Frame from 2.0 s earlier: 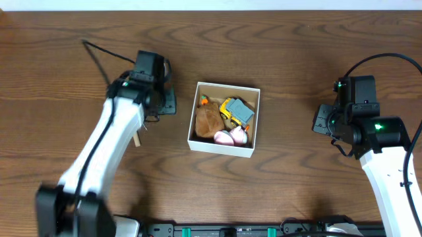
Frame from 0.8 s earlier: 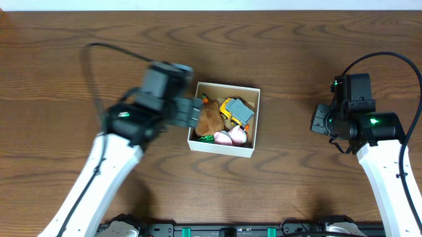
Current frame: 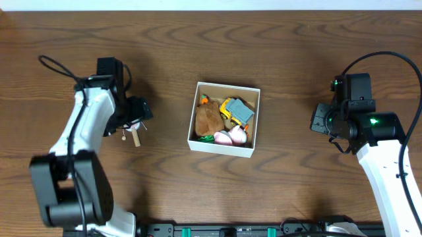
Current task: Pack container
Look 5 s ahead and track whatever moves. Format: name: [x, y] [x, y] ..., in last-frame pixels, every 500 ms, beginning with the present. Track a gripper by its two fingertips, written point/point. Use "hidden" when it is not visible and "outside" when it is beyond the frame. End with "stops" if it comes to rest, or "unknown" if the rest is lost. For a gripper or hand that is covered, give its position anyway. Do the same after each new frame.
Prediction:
rattle drum with wooden handle: [133, 128] [133, 128] [133, 128] [134, 128] [135, 128] [137, 128] [213, 105] [224, 114] [232, 121] stops
robot's left gripper: [116, 129]/[145, 117] [124, 137]/[152, 126] [127, 145]/[154, 134] [132, 138]/[147, 132] [138, 136]/[141, 134] [141, 135]/[142, 134] [207, 116]/[209, 117] [206, 113]/[226, 130] [155, 96]/[183, 100] [137, 96]/[148, 94] [168, 115]/[169, 114]
robot's right gripper: [322, 118]/[323, 119] [322, 118]/[323, 119] [322, 118]/[323, 119] [322, 118]/[323, 119] [322, 118]/[323, 119] [322, 118]/[324, 119] [322, 119]/[324, 119] [322, 119]/[324, 119] [316, 110]/[324, 111] [291, 110]/[291, 110] [285, 115]/[285, 115]

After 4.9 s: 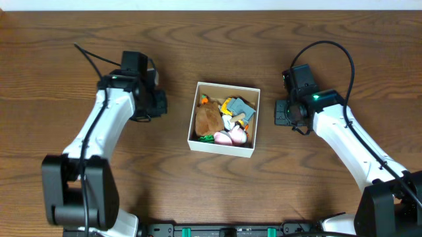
robot's left gripper: [161, 111]/[161, 111] [193, 128]/[194, 128] [195, 133]/[196, 133] [195, 134]/[196, 134] [195, 134]/[196, 134] [195, 133]/[196, 133] [155, 100]/[181, 100] [125, 87]/[157, 83] [108, 103]/[146, 99] [94, 149]/[135, 146] [94, 152]/[135, 149]
robot's right gripper: [286, 115]/[286, 115] [283, 114]/[284, 114] [282, 112]/[284, 112] [272, 111]/[274, 111] [263, 112]/[265, 112] [263, 111]/[265, 110] [272, 82]/[301, 80] [288, 60]/[323, 60] [304, 77]/[346, 80] [307, 130]/[345, 134] [321, 131]/[361, 141]

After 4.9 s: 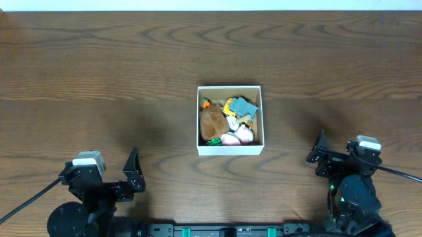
robot's left gripper: [94, 152]/[135, 149] [94, 152]/[135, 149] [94, 152]/[135, 149] [94, 152]/[135, 149] [94, 152]/[135, 149] [94, 152]/[135, 149] [94, 152]/[135, 149] [97, 158]/[137, 155] [95, 148]/[133, 143] [104, 135]/[138, 130] [105, 136]/[139, 132]
robot's right gripper: [321, 131]/[360, 140] [321, 139]/[360, 148] [321, 150]/[360, 158] [308, 137]/[345, 138] [304, 133]/[341, 130] stops

